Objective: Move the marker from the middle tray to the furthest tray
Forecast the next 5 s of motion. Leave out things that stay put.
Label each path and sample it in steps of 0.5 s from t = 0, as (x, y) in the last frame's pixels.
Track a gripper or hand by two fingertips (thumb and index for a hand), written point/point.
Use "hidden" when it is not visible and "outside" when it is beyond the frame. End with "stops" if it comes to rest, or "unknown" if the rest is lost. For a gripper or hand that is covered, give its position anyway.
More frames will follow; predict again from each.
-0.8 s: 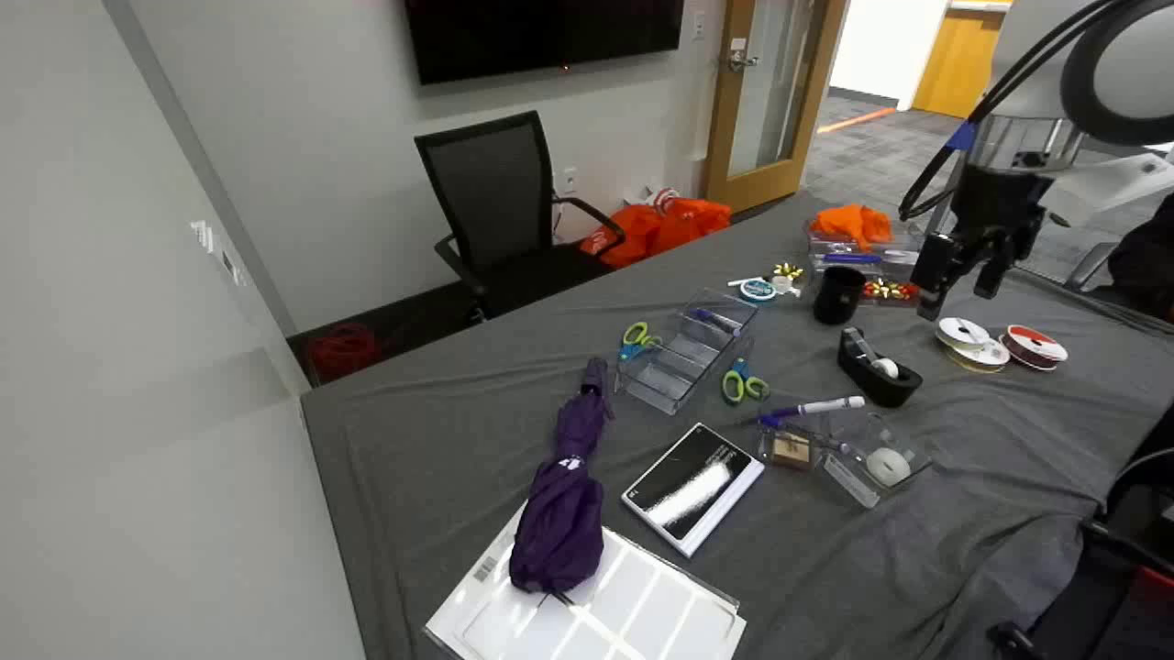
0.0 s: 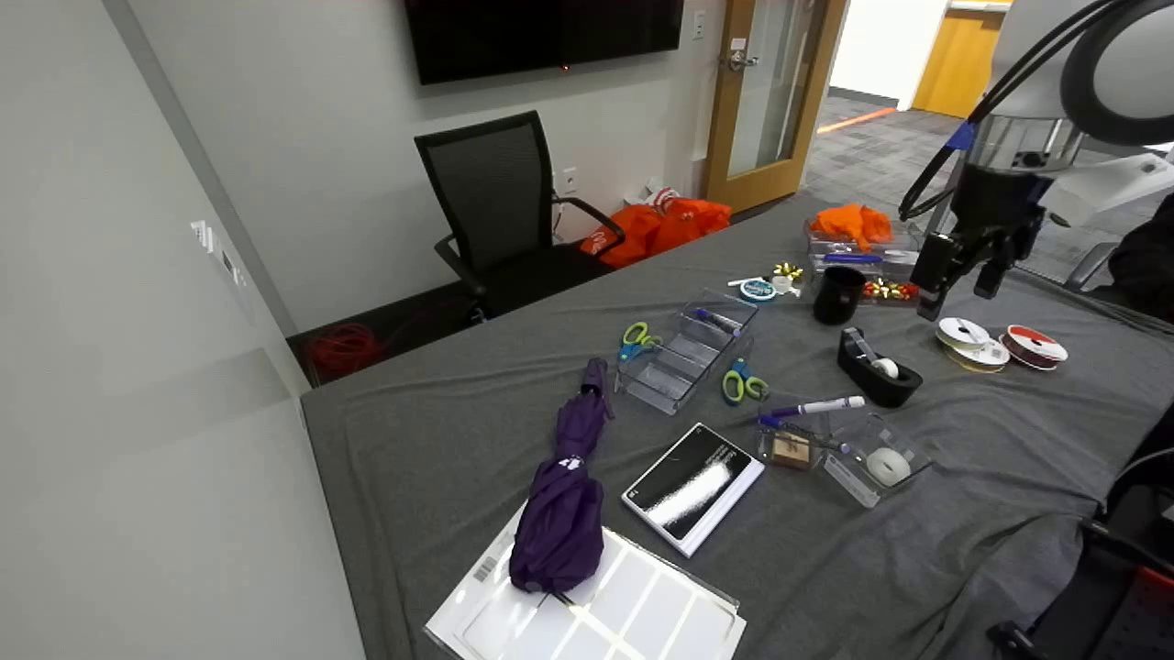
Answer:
human hand: outside outside outside outside outside (1166, 196)/(1157, 205) (1165, 213)/(1155, 224) (1162, 220)/(1151, 231) (1163, 217)/(1153, 228) (1169, 212)/(1161, 223) (1168, 174)/(1156, 185)
gripper: (979, 292)/(928, 312) (979, 292)/(928, 312) (978, 292)/(930, 316) (923, 308)/(893, 346) (881, 317)/(860, 356) (875, 321)/(855, 358) (857, 354)/(842, 389) (850, 391)/(838, 422) (846, 409)/(839, 426) (845, 414)/(843, 419) (865, 395)/(863, 400)

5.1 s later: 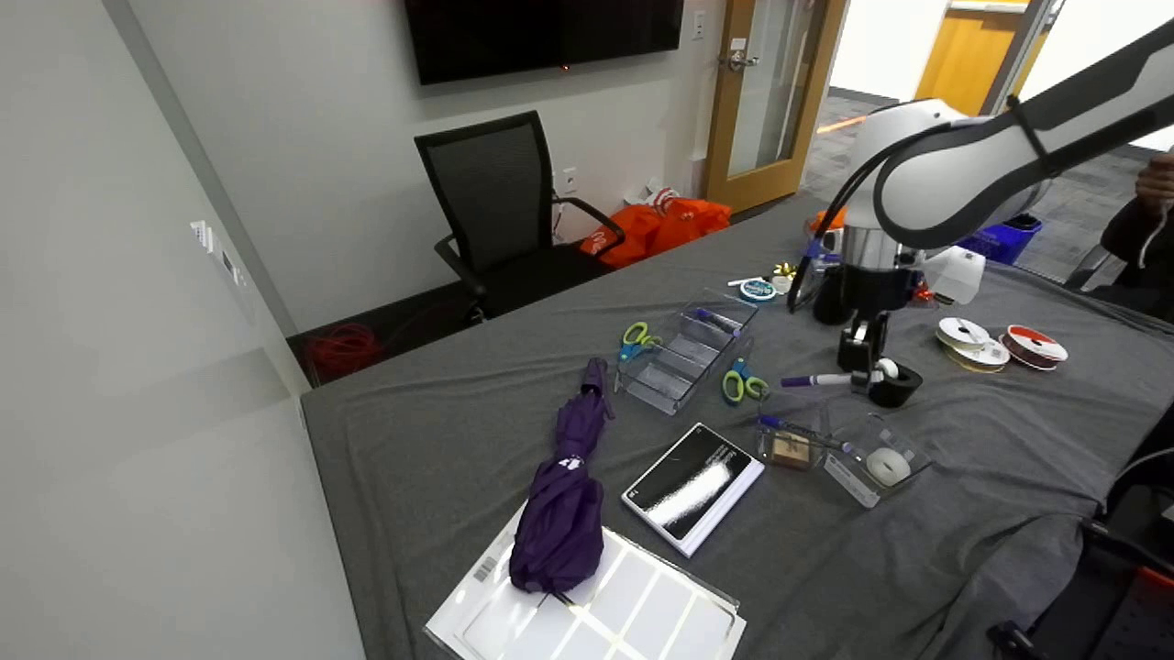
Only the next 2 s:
purple and white marker: (831, 379) (774, 325) (743, 314) (726, 322) (712, 336)
human hand: (1167, 161)/(1154, 172) (1086, 184)/(1099, 207) (1046, 208)/(1052, 228) (1042, 216)/(1043, 235) (1050, 219)/(1048, 239)
gripper: (862, 384)/(859, 389) (799, 336)/(794, 338) (752, 329)/(744, 329) (723, 342)/(714, 340) (709, 355)/(700, 354)

